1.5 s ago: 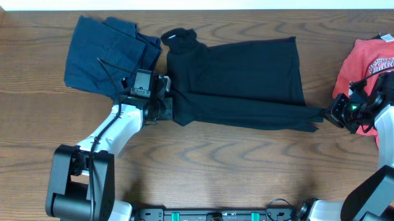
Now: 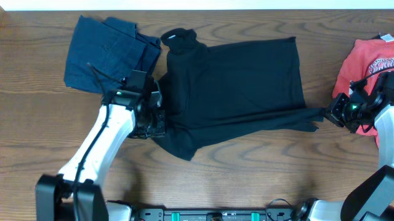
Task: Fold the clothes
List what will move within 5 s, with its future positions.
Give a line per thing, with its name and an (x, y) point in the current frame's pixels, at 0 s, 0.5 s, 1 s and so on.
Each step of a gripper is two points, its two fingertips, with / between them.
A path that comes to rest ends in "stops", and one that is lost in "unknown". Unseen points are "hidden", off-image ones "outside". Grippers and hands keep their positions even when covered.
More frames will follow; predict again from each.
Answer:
black shirt: (228, 92) (228, 92) (227, 92) (227, 92) (227, 92) (227, 93) (225, 95) (234, 103) (233, 126) (248, 77) (262, 41)
robot's left gripper: (158, 131)/(167, 130) (151, 152)/(163, 151) (162, 153)/(174, 152) (165, 147)/(177, 146) (172, 141)/(174, 141) (166, 156)/(166, 156) (153, 157)/(154, 157) (139, 121)/(140, 121) (71, 122)/(72, 122) outside (130, 13)/(131, 13)
robot's right gripper: (321, 112)/(321, 112) (322, 112)/(322, 112) (322, 111)/(322, 111) (322, 111)/(322, 111) (322, 112)/(322, 112) (321, 113)/(321, 113) (327, 110)/(327, 110) (365, 87)/(365, 87) outside outside outside

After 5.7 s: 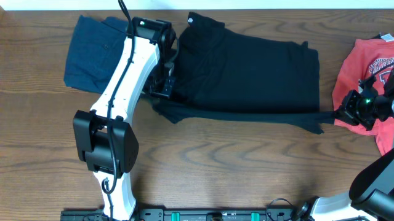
black shirt: (241, 76) (240, 88) (241, 88) (243, 84) stops
robot's left gripper: (158, 105)/(159, 106) (158, 142)/(159, 142) (168, 140)/(168, 140) (178, 110)/(178, 110) (181, 90)/(185, 91) (163, 99)/(181, 103) (155, 114)/(175, 118) stops
robot's right gripper: (333, 115)/(333, 115) (348, 126)/(348, 126) (343, 126)/(343, 126) (339, 109)/(339, 109) (344, 109)/(344, 109) (341, 103)/(354, 115) (328, 114)/(337, 123) (322, 116)/(330, 124) (321, 114)/(329, 121) (322, 115)/(330, 123) (324, 120)/(325, 121)

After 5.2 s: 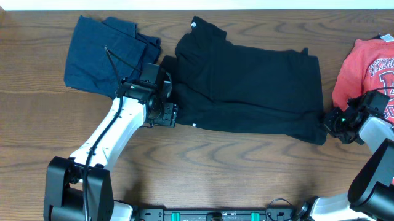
robot's left gripper: (156, 115)/(175, 119) (156, 115)/(175, 119) (159, 111)/(179, 115) (180, 109)/(199, 115) (192, 109)/(208, 118) (198, 112)/(200, 112) (196, 90)/(197, 90) (189, 83)/(194, 87) (178, 98)/(190, 106) (157, 115)/(172, 119) (170, 126)/(173, 127)
robot's right gripper: (323, 123)/(323, 123) (335, 108)/(335, 108) (328, 101)/(328, 101) (324, 103)/(324, 104) (324, 104)/(324, 104) (324, 104)/(324, 104) (324, 104)/(324, 104) (325, 92)/(326, 93) (316, 103)/(326, 112) (312, 130)/(320, 137) (318, 128)/(318, 128)

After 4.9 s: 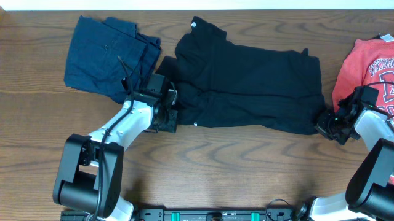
black shirt: (241, 82) (242, 83) (243, 83) (242, 91) (240, 99) (238, 101) stops
robot's left gripper: (166, 122)/(178, 124) (165, 131)/(166, 131) (158, 123)/(168, 125) (172, 123)/(173, 123) (163, 140)/(164, 140) (147, 131)/(168, 135) (163, 69)/(185, 74) (185, 31)/(202, 36) (191, 38)/(203, 41) (197, 46)/(198, 46) (189, 37)/(189, 37)
robot's right gripper: (318, 129)/(318, 129) (328, 132)/(328, 132) (334, 131)/(334, 131) (333, 131)/(333, 131) (342, 139)/(344, 141) (345, 106)/(352, 114) (324, 71)/(330, 75) (316, 78)/(323, 83) (314, 86)/(320, 91) (317, 86)/(322, 89) (333, 69)/(338, 71)

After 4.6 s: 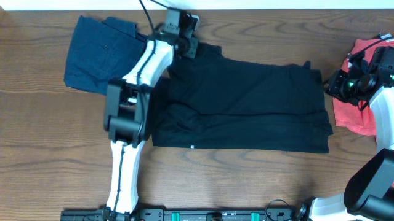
black shirt: (238, 103) (237, 104) (237, 104) (237, 104) (240, 106) (241, 114) (241, 119) stops
robot's left gripper: (195, 45)/(196, 45) (188, 45)/(188, 45) (188, 48)/(189, 49) (190, 50)/(190, 51) (188, 54)/(188, 55) (178, 86)/(178, 86) (173, 104)/(176, 105) (167, 111)/(178, 113) (164, 113)/(177, 115) (157, 92)/(176, 97) (151, 83)/(177, 90)
robot's right gripper: (322, 84)/(326, 87) (329, 66)/(335, 69) (303, 64)/(312, 68) (299, 65)/(299, 65) (337, 55)/(337, 55) (326, 78)/(326, 78) (327, 94)/(327, 94) (327, 101)/(335, 107) (321, 110)/(345, 126) (316, 120)/(330, 129) (319, 124)/(319, 124)

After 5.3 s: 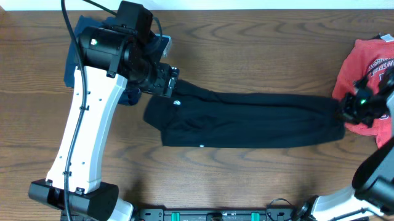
black shirt: (243, 118) (233, 118) (220, 117) (220, 117) (220, 117) (220, 117) (220, 117) (224, 118) (226, 118) (223, 118) (220, 118)
robot's left gripper: (149, 82)/(175, 89) (134, 84)/(160, 88) (133, 87)/(160, 90) (133, 86)/(160, 90) (133, 86)/(160, 90) (134, 93)/(162, 95) (150, 108)/(175, 107) (171, 109)/(191, 107) (194, 112)/(196, 112) (185, 107)/(186, 107) (212, 106)/(213, 106)
robot's right gripper: (337, 113)/(337, 113) (296, 98)/(296, 98) (239, 109)/(244, 108) (265, 97)/(265, 97) (234, 130)/(234, 130) (250, 117)/(250, 117) (264, 113)/(264, 113) (264, 113)/(264, 113) (264, 113)/(264, 113) (265, 112)/(265, 112) (269, 113)/(269, 113)

